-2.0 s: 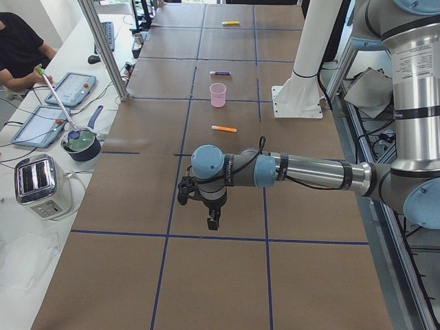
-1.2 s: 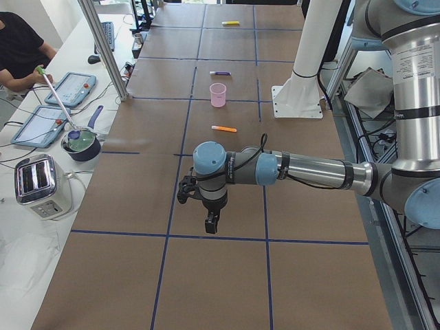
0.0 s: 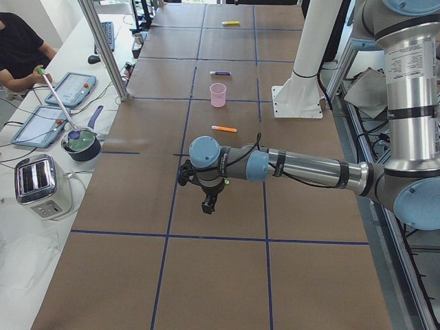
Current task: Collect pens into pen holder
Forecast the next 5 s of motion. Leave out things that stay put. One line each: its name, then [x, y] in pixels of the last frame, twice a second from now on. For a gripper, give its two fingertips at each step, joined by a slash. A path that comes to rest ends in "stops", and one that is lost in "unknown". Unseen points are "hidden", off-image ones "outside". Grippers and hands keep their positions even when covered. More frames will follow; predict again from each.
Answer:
green pen: [216, 179] [216, 179] [216, 179] [216, 179] [215, 179] [215, 179] [213, 162] [213, 129] [216, 86] [215, 80] [212, 79]
robot's left gripper: [212, 210]/[221, 188] [209, 189]/[220, 172] [208, 183]/[218, 169] [207, 183]/[216, 169] [209, 184]/[217, 171] [212, 182]/[216, 177] [211, 173]/[213, 170] [212, 122]/[214, 120] [215, 86]/[217, 84] [210, 76]/[211, 74] [209, 78]/[210, 76]

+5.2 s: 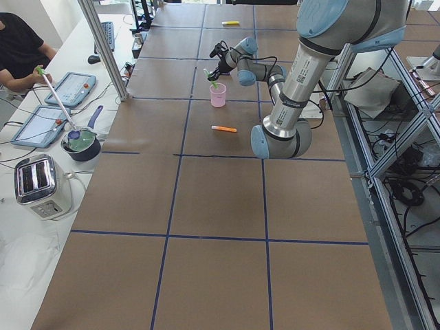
green pen: [211, 78] [215, 87] [218, 93] stops
yellow pen: [230, 23] [230, 23] [230, 23] [230, 23] [230, 23] [230, 23] [230, 23] [230, 23] [227, 22] [224, 21] [221, 23]
robot's left gripper: [209, 79]/[211, 77] [208, 83]/[215, 73] [210, 86]/[217, 76] [212, 96]/[219, 85] [211, 96]/[218, 85] [208, 103]/[214, 92] [208, 112]/[214, 101] stops
robot's right gripper: [234, 6]/[233, 2] [234, 6]/[233, 2] [234, 13]/[232, 9] [230, 19]/[229, 14] [228, 24]/[227, 18] [228, 24]/[227, 20] [229, 25]/[229, 21] [230, 26]/[230, 22] [229, 25]/[229, 24] [225, 27]/[224, 26] [219, 17]/[219, 16]

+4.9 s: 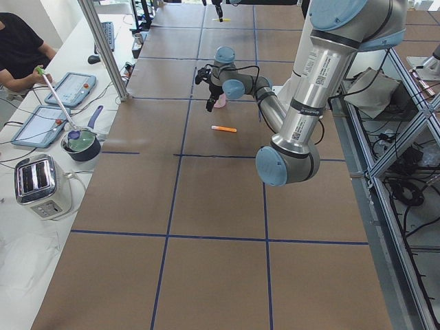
yellow pen: [221, 20] [220, 34] [218, 48] hidden hidden hidden hidden hidden hidden hidden hidden
robot's left gripper: [209, 111]/[216, 100] [208, 113]/[215, 102] [201, 122]/[210, 112] [201, 124]/[210, 113] [201, 124]/[211, 113] [203, 124]/[211, 114] [210, 128]/[217, 116] [218, 133]/[223, 121] [218, 134]/[224, 123] [219, 134]/[222, 128] [220, 130]/[221, 128]
robot's right gripper: [220, 19]/[219, 18] [216, 23]/[215, 23] [215, 51]/[215, 50] [215, 70]/[215, 69] [214, 76]/[214, 75] [218, 75]/[217, 72] [221, 67]/[220, 65] [222, 60]/[221, 57] [223, 58]/[222, 55] stops

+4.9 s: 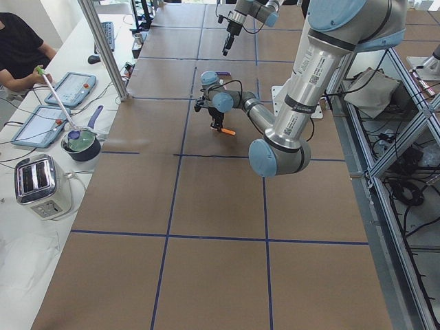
orange pen: [223, 130] [221, 115] [219, 103] [217, 95] [214, 87] [213, 82] [215, 88] [216, 93] [217, 95] hidden hidden
robot's left gripper: [220, 131]/[221, 128] [219, 123]/[220, 120] [214, 98]/[215, 96] [202, 72]/[203, 70] [208, 75]/[209, 73] [209, 80]/[210, 78] [209, 83]/[212, 75] [208, 88]/[214, 76] [202, 111]/[210, 100] [203, 127]/[211, 117] [203, 135]/[213, 124]
robot's right gripper: [224, 56]/[223, 53] [225, 54]/[224, 51] [224, 49]/[223, 46] [222, 47]/[223, 45] [222, 48]/[222, 46] [222, 48]/[222, 46] [221, 49]/[222, 47] [222, 59]/[223, 55] [215, 69]/[217, 63] [213, 72]/[214, 65] [216, 73]/[216, 65]

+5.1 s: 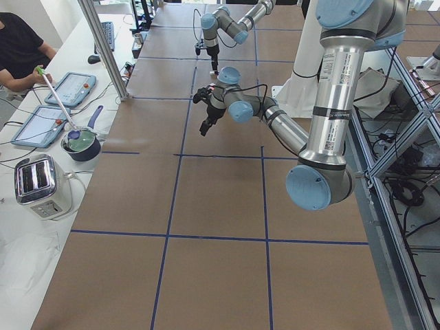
purple pen: [220, 73] [220, 73] [220, 73] [220, 73] [220, 73] [219, 70] [218, 66] [216, 65] [215, 68] [213, 72] hidden
robot's right gripper: [216, 74]/[216, 66] [218, 75]/[218, 68] [218, 76]/[218, 70] [218, 76]/[219, 72] [219, 75]/[219, 73] [218, 70]/[217, 69] [216, 67]/[216, 66] [215, 64]/[215, 63] [212, 67]/[212, 66] [212, 73]/[212, 72] [214, 77]/[213, 74]

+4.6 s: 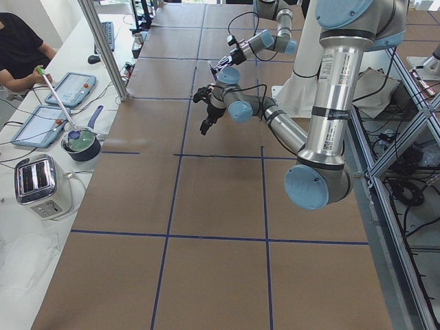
purple pen: [213, 72] hidden hidden [217, 95] stops
robot's left gripper: [203, 134]/[213, 123] [203, 134]/[213, 124] [203, 138]/[213, 127] [199, 149]/[210, 139] [187, 170]/[199, 156] [181, 205]/[191, 186] [185, 217]/[190, 194] [191, 225]/[196, 201] [199, 233]/[203, 208] stops
robot's right gripper: [212, 74]/[212, 73] [214, 77]/[214, 74] [217, 75]/[215, 69] [212, 68]/[209, 61] [210, 49]/[209, 44] [206, 23]/[205, 18] [210, 8]/[208, 2] [219, 3]/outside [223, 2]/outside outside [225, 6]/[225, 0]

